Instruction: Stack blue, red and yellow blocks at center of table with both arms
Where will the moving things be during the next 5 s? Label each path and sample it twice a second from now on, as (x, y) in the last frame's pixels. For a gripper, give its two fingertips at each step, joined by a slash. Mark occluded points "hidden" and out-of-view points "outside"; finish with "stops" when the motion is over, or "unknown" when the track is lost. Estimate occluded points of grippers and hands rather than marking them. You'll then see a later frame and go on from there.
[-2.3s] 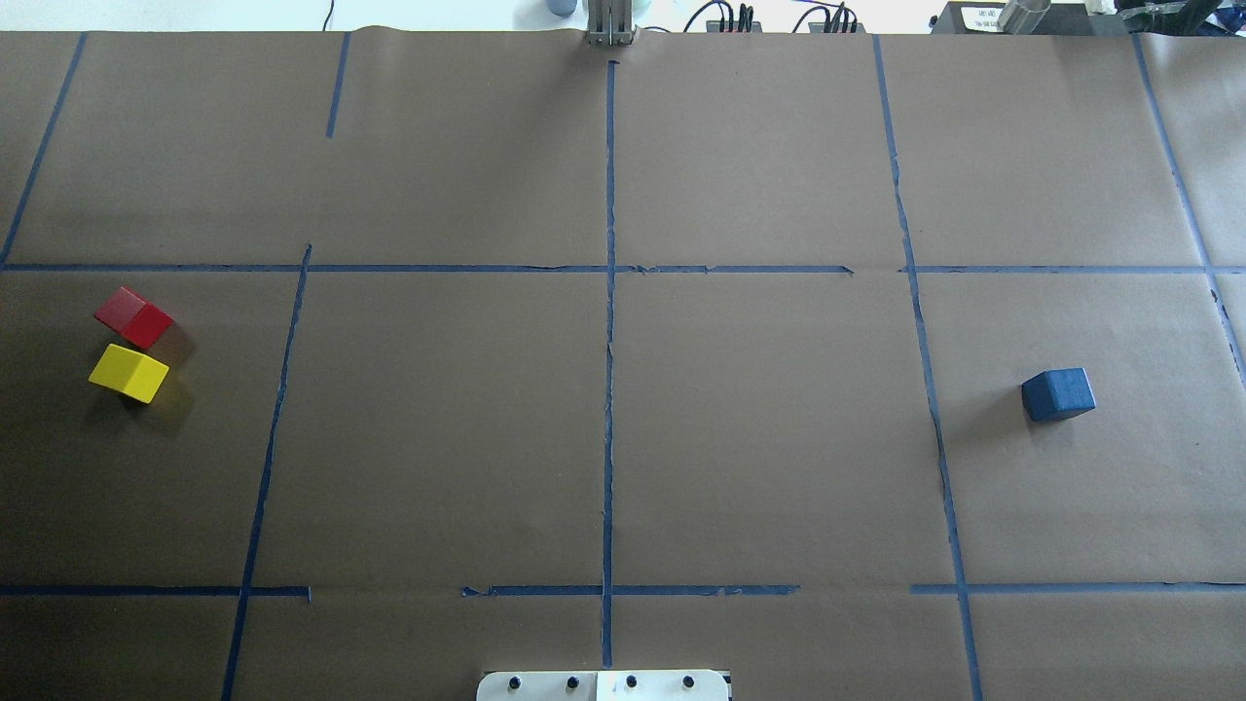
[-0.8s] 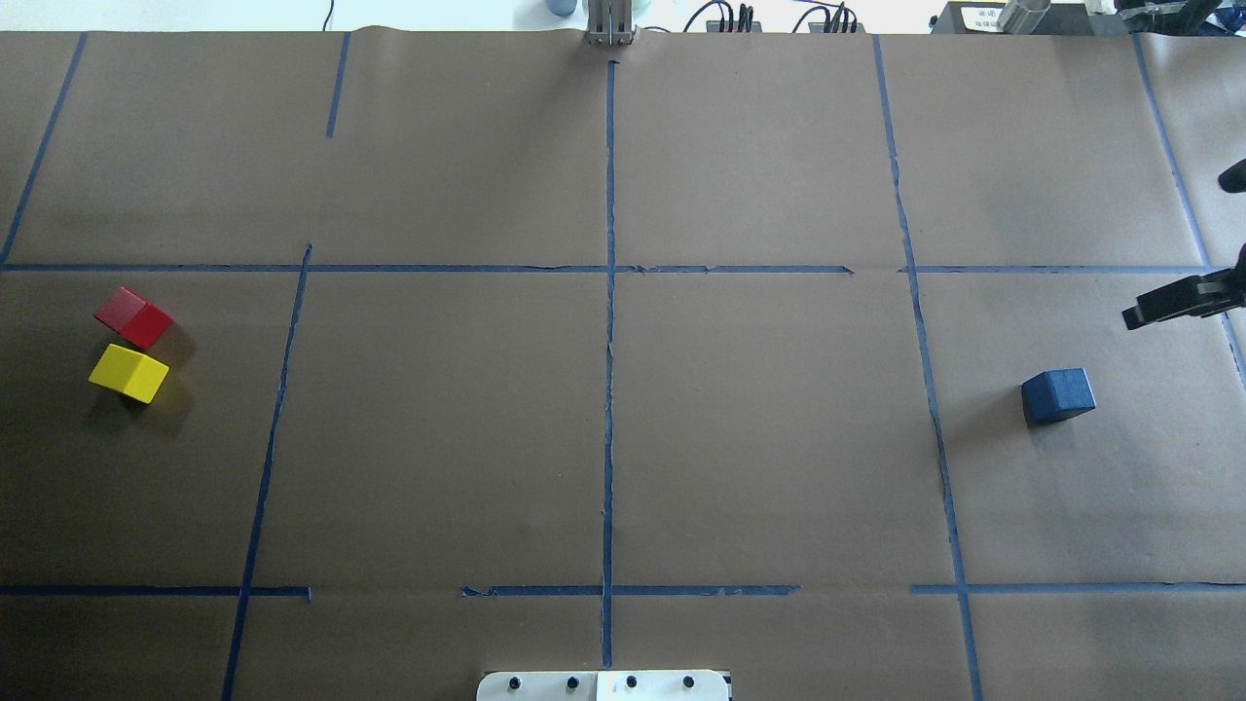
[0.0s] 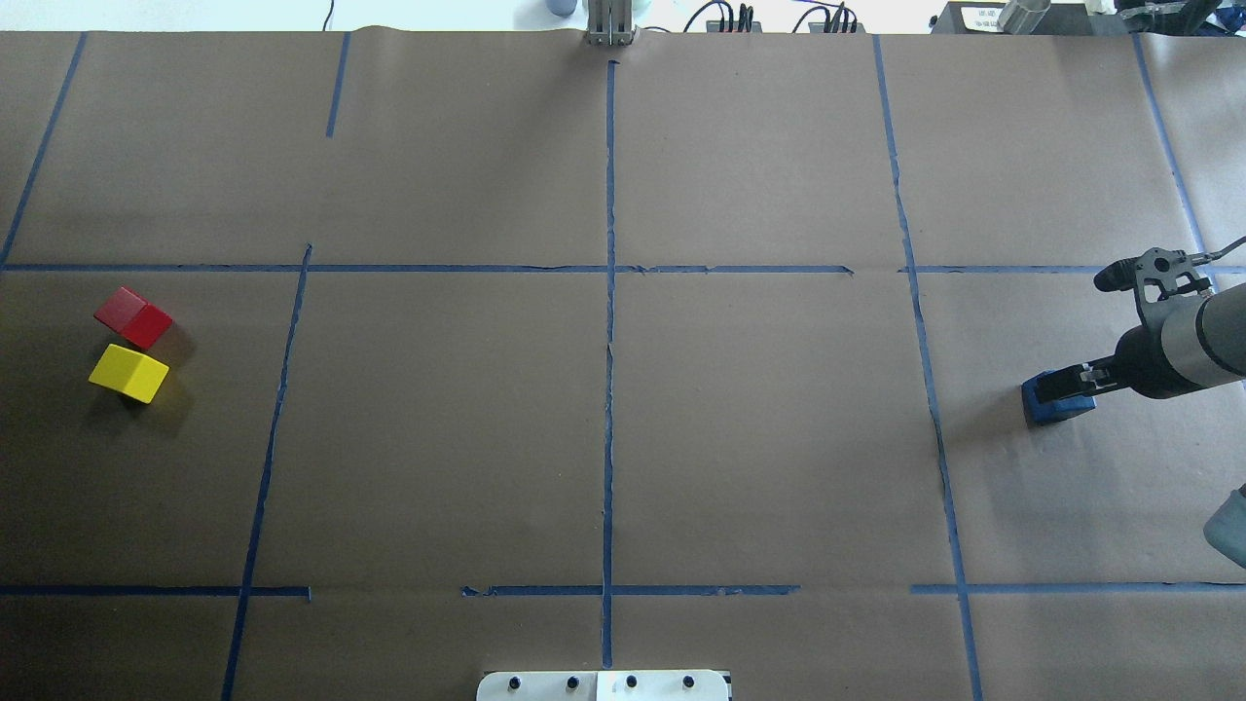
blue block: (1059, 395) (1061, 395) (1014, 369) (902, 343) (735, 350) (610, 368) stops
robot's right gripper: (1032, 395)/(1099, 382) (1035, 411)/(1093, 399) (1019, 400)/(1057, 392) (885, 353)/(925, 348) (683, 359)/(726, 359) (587, 381)/(630, 384) (575, 384)/(617, 387) (562, 361)/(631, 367) (637, 241)/(713, 247) (908, 168)/(980, 158) (1242, 223)/outside

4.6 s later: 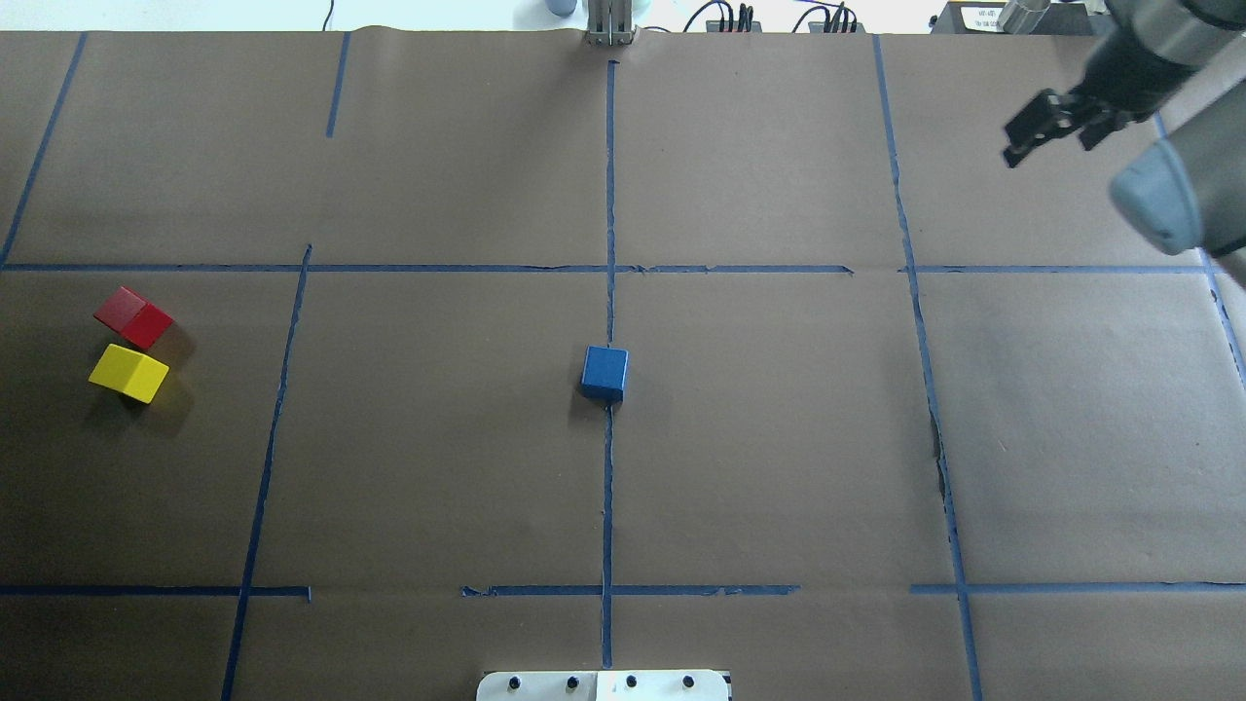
red block: (132, 317) (132, 317) (132, 317) (132, 317) (135, 319) (138, 320) (142, 320) (192, 286) (322, 281) (482, 310) (572, 353)
robot's left gripper: outside outside (15, 268)/(67, 299) (63, 259)/(113, 288) (93, 275)/(146, 304) (104, 294)/(156, 323) (126, 310)/(165, 332) (168, 287)/(201, 299) (310, 269)/(348, 269) (465, 297)/(508, 296) (559, 357)/(603, 360)
robot's right gripper: (1002, 168)/(1072, 152) outside outside outside outside outside outside outside stops

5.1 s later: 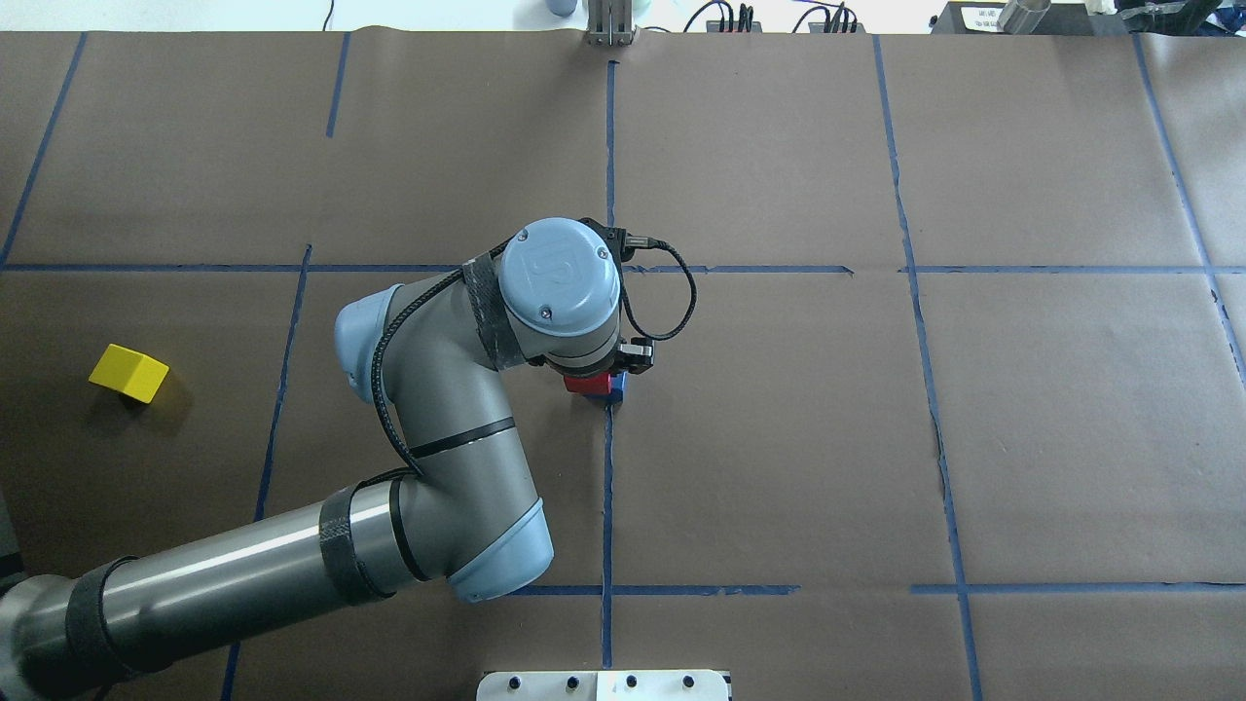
robot's left gripper: (567, 364)/(612, 368) (582, 368)/(627, 374) (581, 368)/(625, 375) (582, 367)/(626, 373) (581, 365)/(625, 370) (581, 354)/(625, 358) (583, 352)/(626, 357) (574, 352)/(635, 358) (561, 329)/(636, 337) (431, 279)/(506, 294) (186, 280)/(258, 301)

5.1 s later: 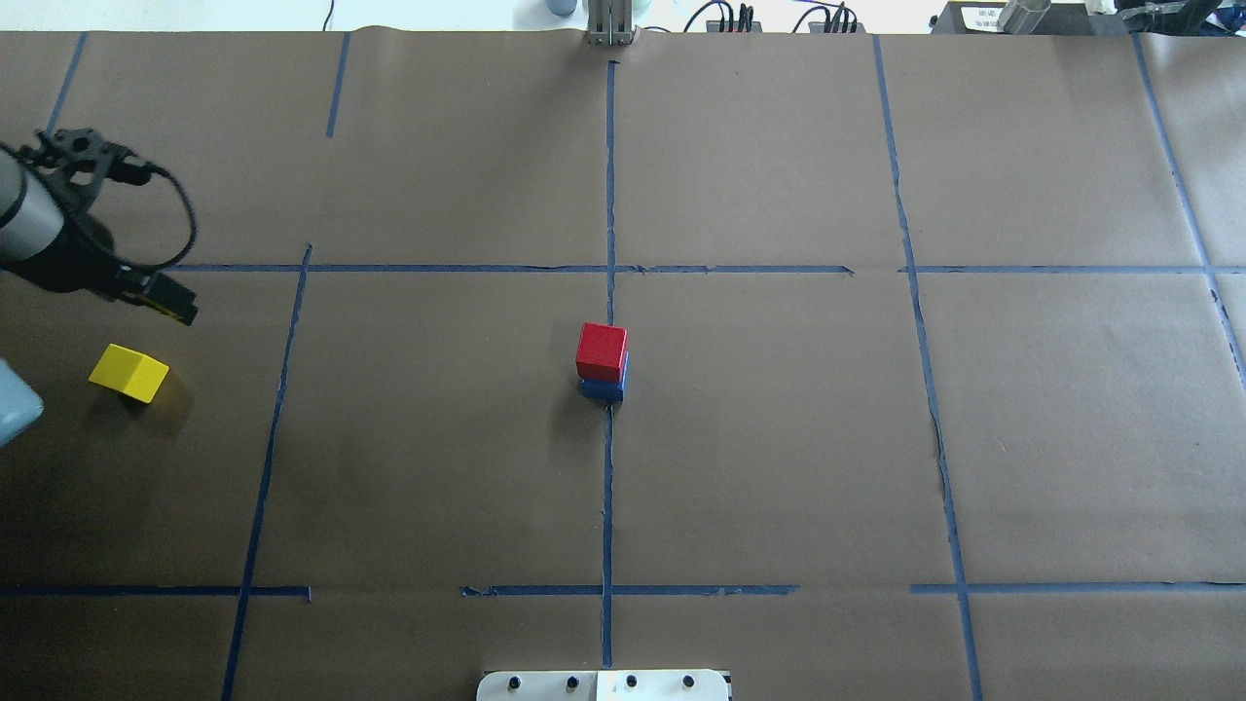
yellow block: (128, 372) (128, 372) (128, 372) (128, 372) (130, 375) (154, 365) (256, 331) (392, 293) (592, 305) (599, 322) (603, 333)
robot's left gripper: (126, 296)/(197, 318) (37, 349)/(105, 370) (64, 355)/(131, 373) (94, 364)/(160, 381) (104, 372)/(166, 388) (142, 366)/(179, 377) (212, 315)/(253, 323) (388, 292)/(433, 298) (569, 308)/(616, 310) (589, 331)/(635, 333) (581, 338)/(627, 340)

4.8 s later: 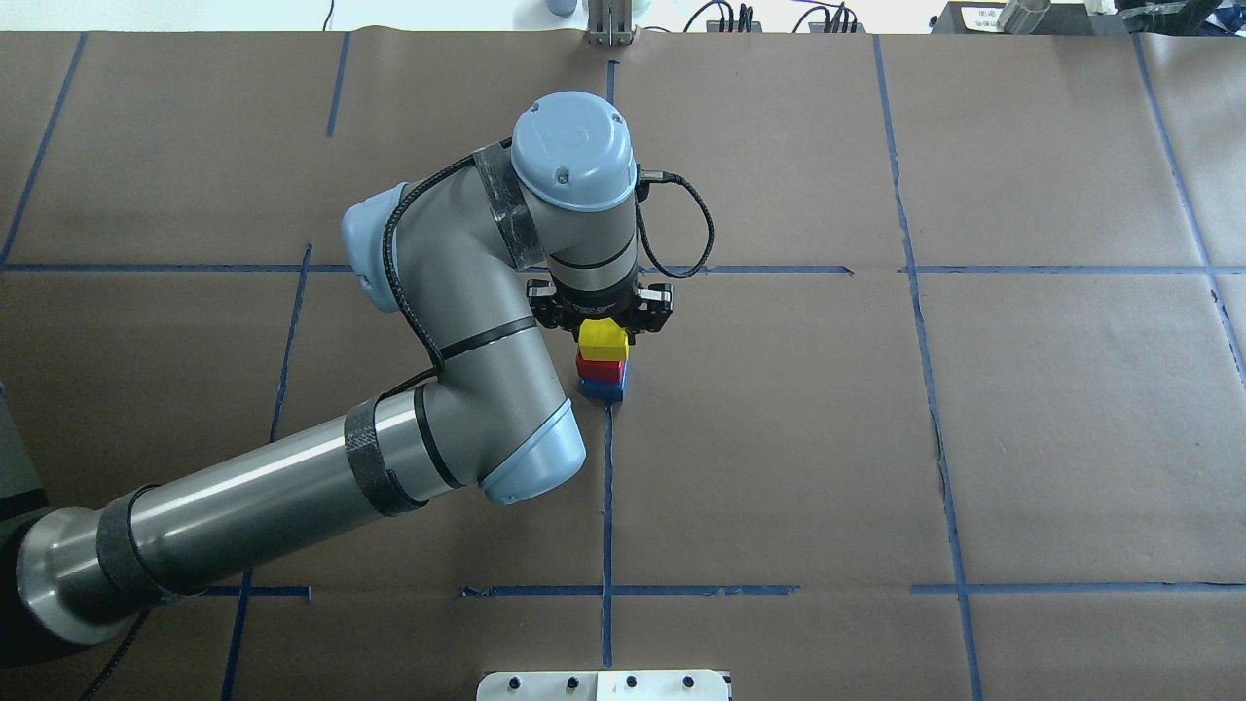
robot's left gripper: (583, 337)/(629, 339) (578, 338)/(625, 340) (571, 336)/(633, 339) (532, 308)/(614, 313) (301, 234)/(378, 254) outside/(25, 223) outside outside stops

